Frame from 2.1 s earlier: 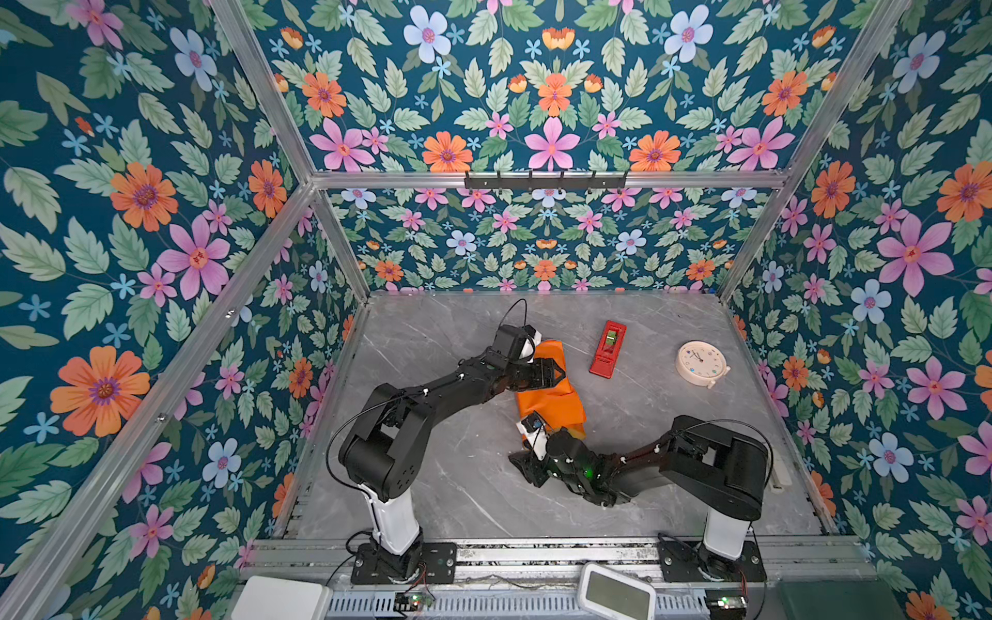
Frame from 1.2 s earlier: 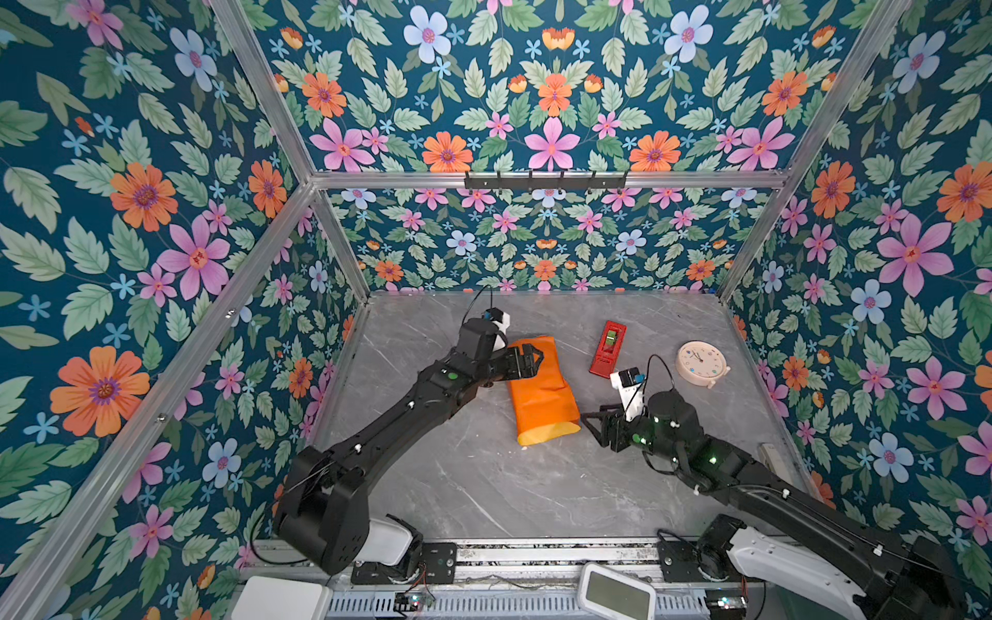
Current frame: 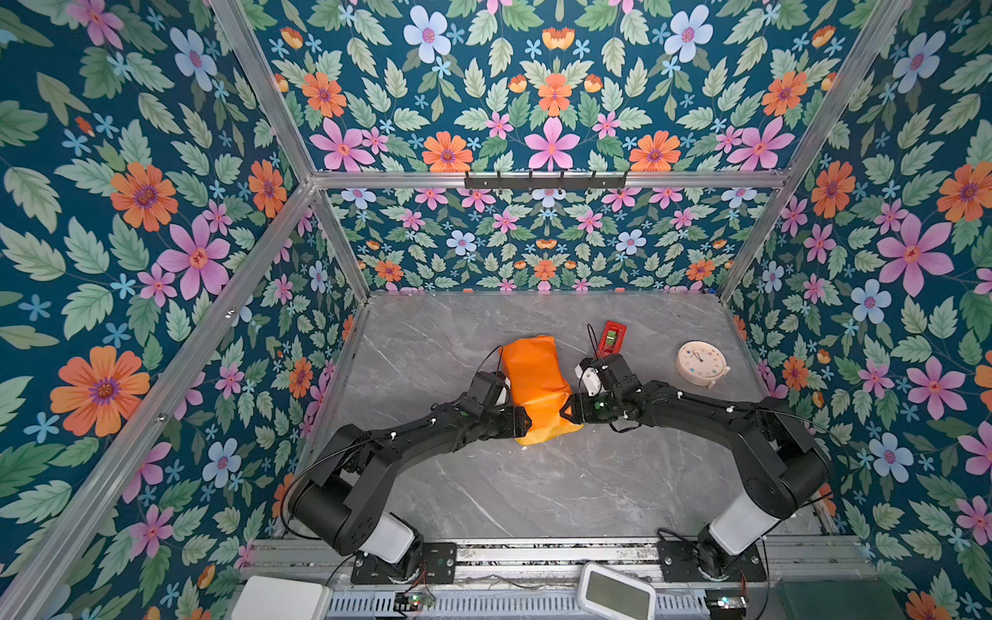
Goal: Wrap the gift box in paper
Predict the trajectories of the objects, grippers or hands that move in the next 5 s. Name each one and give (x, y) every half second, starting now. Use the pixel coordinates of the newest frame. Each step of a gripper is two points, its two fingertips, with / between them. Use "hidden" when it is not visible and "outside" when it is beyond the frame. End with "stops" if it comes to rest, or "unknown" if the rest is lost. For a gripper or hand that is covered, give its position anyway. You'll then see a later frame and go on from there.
robot's left gripper: (507, 425)/(531, 423) (511, 421)/(530, 420) (508, 420)/(523, 418) (513, 416)/(524, 416) (510, 421)/(518, 421) (517, 418)/(517, 418) (517, 417)/(518, 417) (517, 417)/(518, 417) (517, 417)/(518, 417) (501, 413)/(526, 412) (515, 374)/(541, 391)

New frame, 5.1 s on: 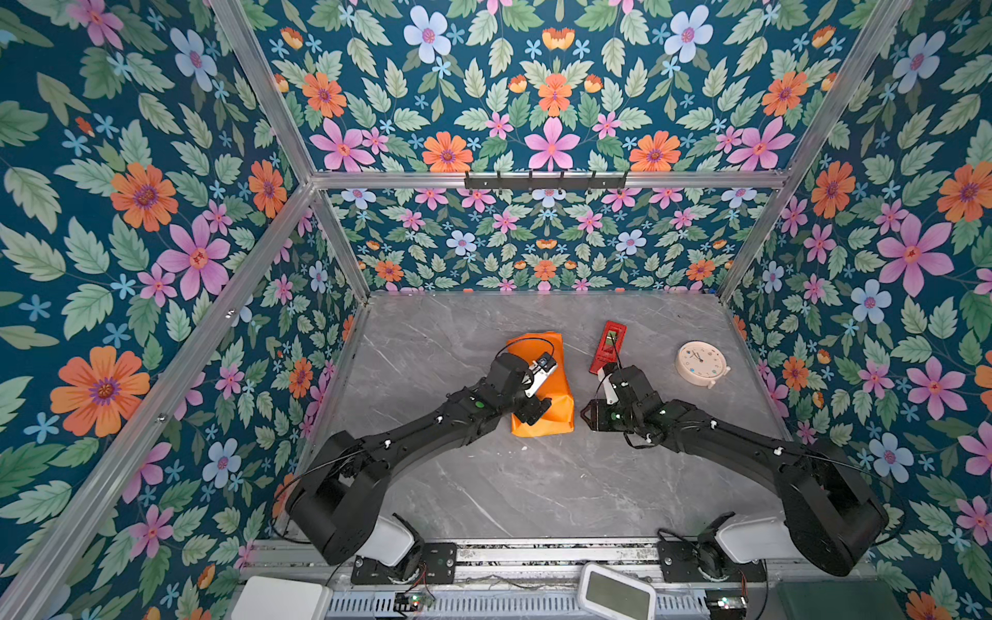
robot's right gripper: (581, 414)/(596, 415) (580, 414)/(595, 415) (577, 412)/(586, 412) (572, 408)/(576, 409) (567, 405)/(569, 406) (561, 404)/(563, 405) (558, 403)/(559, 403) (563, 404)/(565, 405) stops

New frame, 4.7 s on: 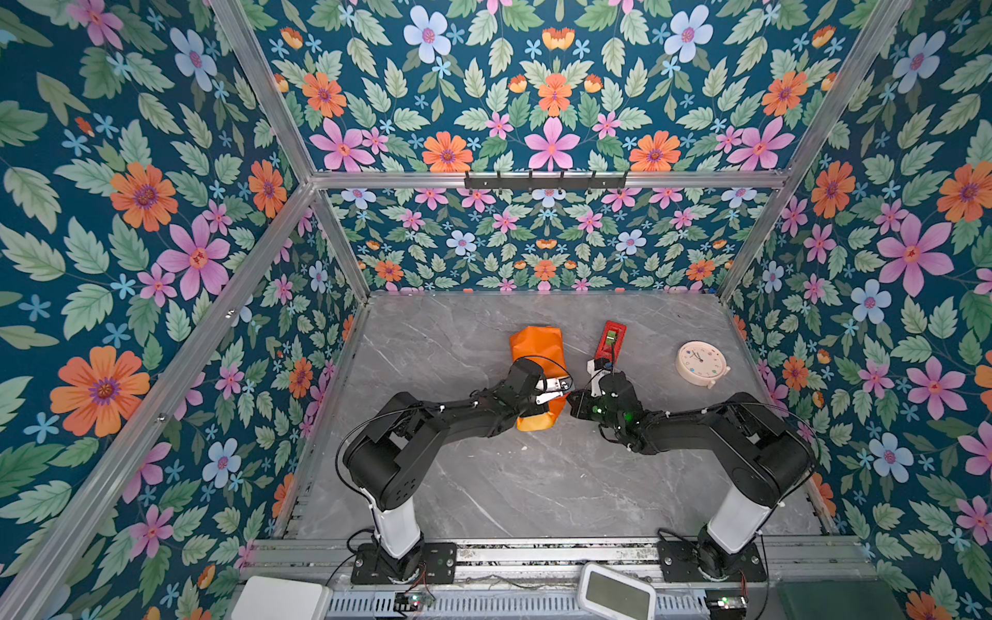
robot's left gripper: (536, 376)/(543, 399) (536, 376)/(543, 400) (536, 377)/(543, 400) (536, 377)/(543, 400) (536, 377)/(543, 400) (536, 377)/(543, 400) (536, 377)/(543, 400) (536, 377)/(543, 400) (538, 374)/(548, 400) (496, 365)/(522, 377) (524, 376)/(536, 375)
robot's right gripper: (567, 396)/(567, 396) (563, 400)/(563, 400) (560, 398)/(560, 398) (555, 399)/(556, 399) (554, 404)/(554, 404) (552, 407)/(553, 407) (547, 418)/(547, 418) (548, 423)/(548, 423) (584, 401)/(584, 401) (565, 371)/(577, 377) (559, 384)/(568, 389)

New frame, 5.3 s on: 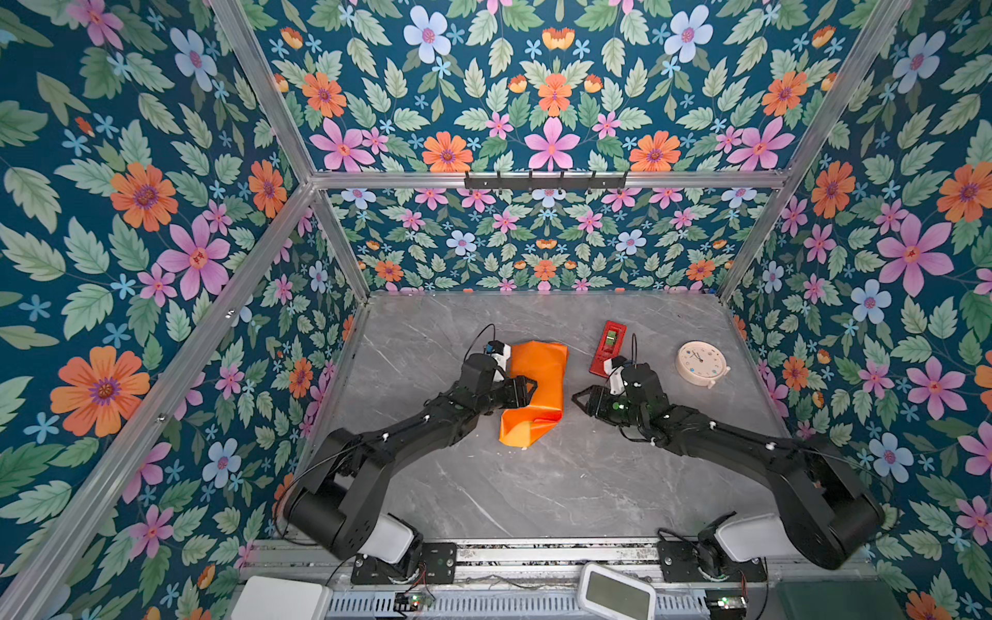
robot's left gripper: (516, 384)/(536, 383) (482, 411)/(490, 410) (500, 417)/(504, 417) (508, 416)/(512, 416) (518, 416)/(522, 416) (524, 417)/(529, 417) (522, 417)/(528, 417) (513, 424)/(519, 425) (523, 416)/(529, 416) (519, 414)/(529, 414) (510, 417)/(515, 417)
robot's right gripper: (572, 397)/(585, 403) (536, 380)/(543, 379) (532, 397)/(536, 396) stops

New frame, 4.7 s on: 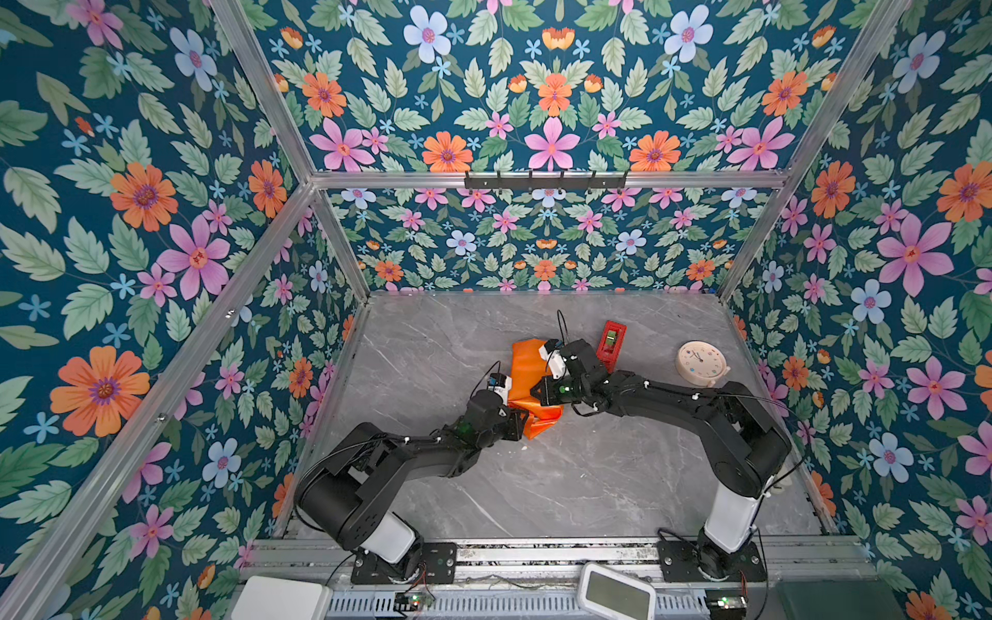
robot's left gripper: (516, 411)/(527, 412) (513, 416)/(517, 417) (515, 412)/(520, 413) (518, 423)/(523, 424) (529, 427)/(535, 429) (497, 387)/(513, 386) (514, 391)/(531, 388) (497, 413)/(520, 410) (524, 436)/(541, 447) (533, 439)/(548, 452) (530, 441)/(545, 454)
robot's right gripper: (532, 395)/(533, 394) (532, 395)/(533, 394) (533, 393)/(534, 393) (533, 393)/(534, 393) (533, 393)/(534, 393) (538, 386)/(546, 385) (552, 389)/(565, 394) (581, 398)/(598, 400) (567, 443)/(577, 445) (561, 449)/(570, 453) (559, 442)/(567, 446)

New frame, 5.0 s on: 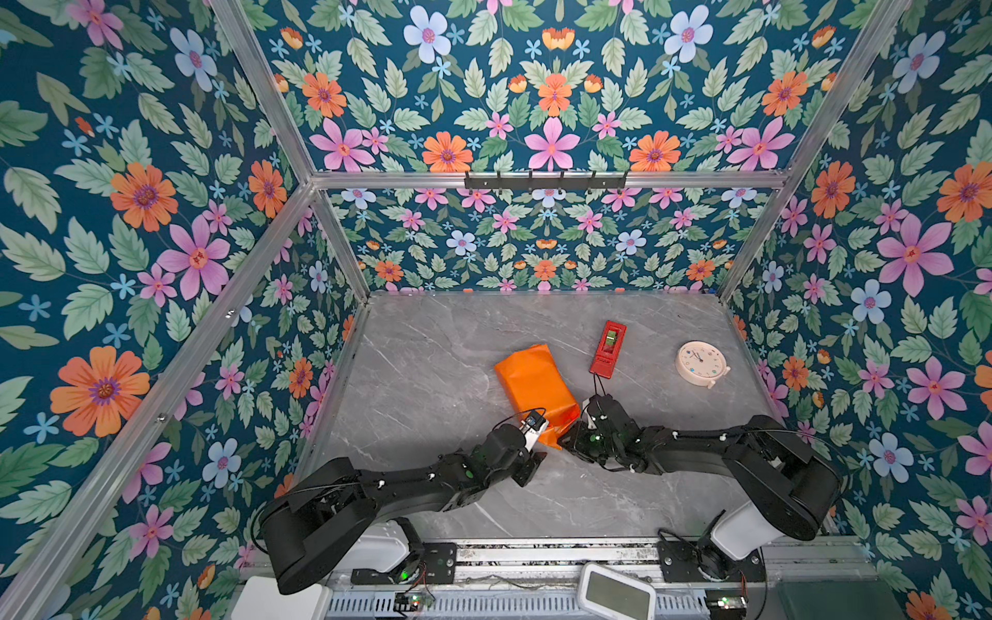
robot's left gripper: (529, 441)/(545, 454) (529, 443)/(544, 457) (533, 444)/(549, 461) (541, 442)/(553, 462) (547, 439)/(555, 456) (550, 435)/(556, 446) (555, 437)/(556, 440) stops
robot's right gripper: (559, 442)/(567, 446) (559, 439)/(563, 442) (562, 441)/(562, 441) (562, 438)/(563, 439) (562, 437)/(562, 437) (562, 438)/(563, 438) (562, 437)/(562, 438) (565, 435)/(565, 436) (586, 407)/(598, 416) (563, 402)/(581, 408) (562, 412)/(579, 418)

